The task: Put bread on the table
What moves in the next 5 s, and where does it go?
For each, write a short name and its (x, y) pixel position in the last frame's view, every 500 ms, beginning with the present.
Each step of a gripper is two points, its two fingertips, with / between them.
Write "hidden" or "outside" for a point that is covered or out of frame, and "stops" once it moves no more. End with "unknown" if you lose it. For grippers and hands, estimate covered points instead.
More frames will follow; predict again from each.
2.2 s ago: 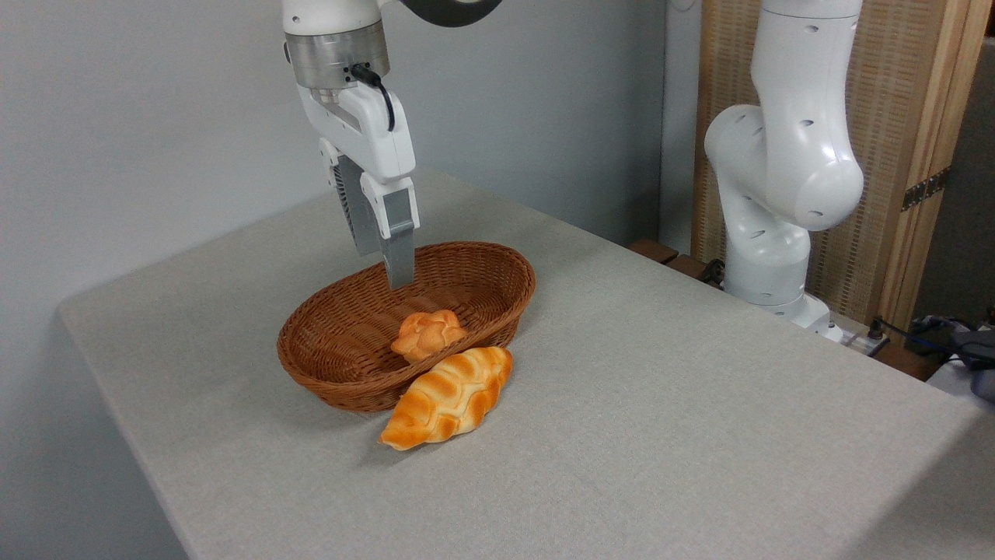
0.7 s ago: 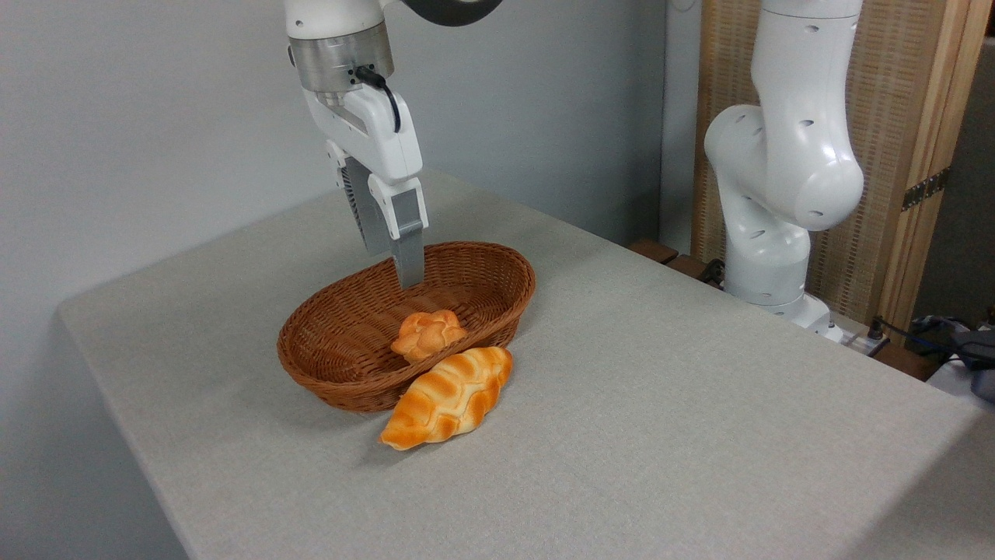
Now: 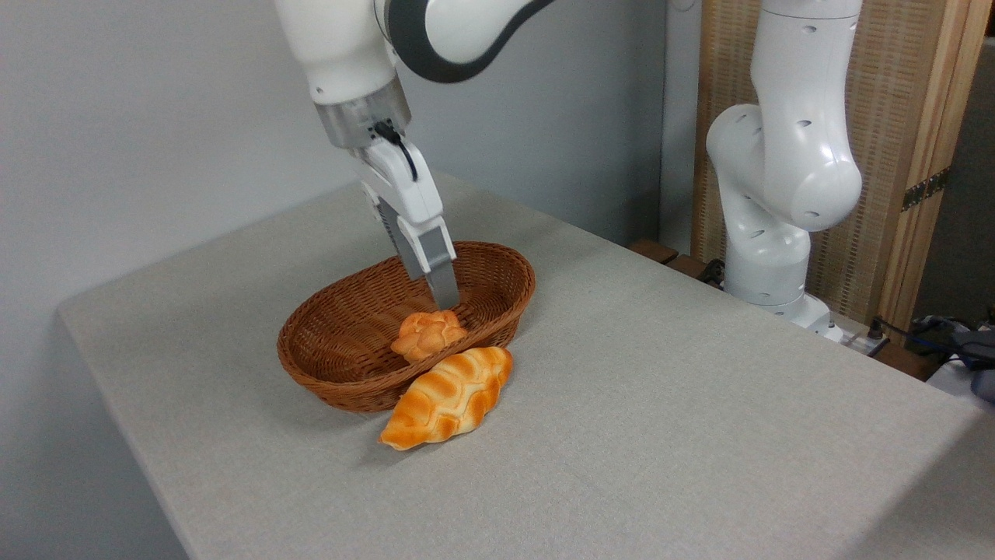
small round bread roll: (429, 341) (429, 341) (428, 341) (428, 340) (428, 340) (424, 336) (416, 327) (420, 338) (445, 378) (475, 423) (527, 485)
robot gripper: (448, 305)/(417, 277) (451, 328)/(423, 298) (448, 340)/(422, 310) (449, 341)/(424, 314) (445, 337)/(428, 318) (440, 329)/(426, 315) (432, 317)/(414, 301) (439, 328)/(416, 308) (467, 374)/(438, 347) (477, 402)/(442, 369) (415, 359)/(372, 322)

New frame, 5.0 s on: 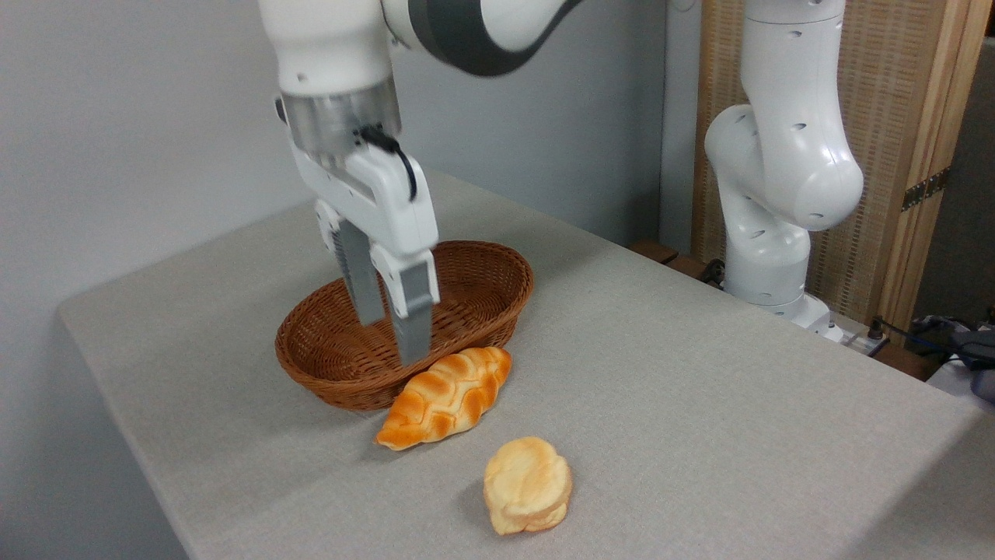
robot gripper: (415, 359)/(372, 322) (356, 310)/(317, 269) (355, 310)/(316, 269) (361, 308)/(322, 268) stops

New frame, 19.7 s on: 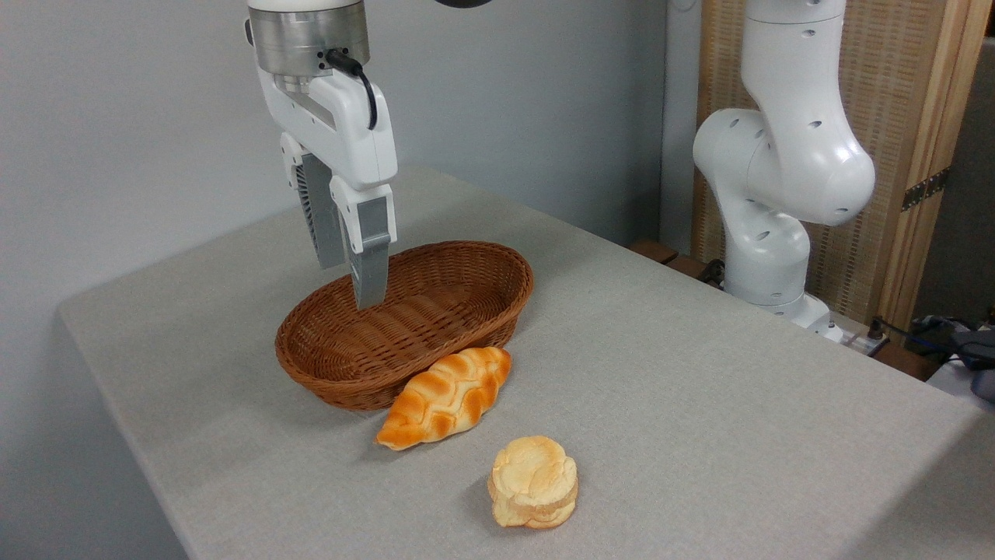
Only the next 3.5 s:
robot gripper: (370, 305)/(331, 264) (370, 305)/(331, 264) (370, 305)/(331, 264) (370, 305)/(331, 264) (370, 305)/(331, 264) (368, 301)/(330, 262) (362, 293)/(327, 255) (359, 288)/(325, 250)

